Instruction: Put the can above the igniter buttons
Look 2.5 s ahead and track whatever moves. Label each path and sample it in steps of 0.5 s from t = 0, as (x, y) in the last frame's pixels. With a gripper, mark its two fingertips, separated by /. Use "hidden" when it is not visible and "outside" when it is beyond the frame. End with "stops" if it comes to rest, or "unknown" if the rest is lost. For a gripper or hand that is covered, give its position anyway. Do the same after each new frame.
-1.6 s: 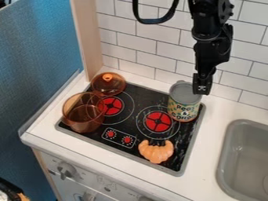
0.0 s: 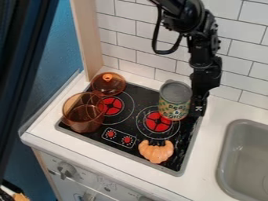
peas and carrots can: (175, 101) (159, 104) (144, 108) (130, 113) (124, 115) (124, 115)
black robot gripper: (196, 116)/(198, 112) (182, 118)/(183, 113) (167, 119)/(168, 115) (153, 123)/(154, 118) (146, 123)/(146, 118) (151, 120)/(151, 115)

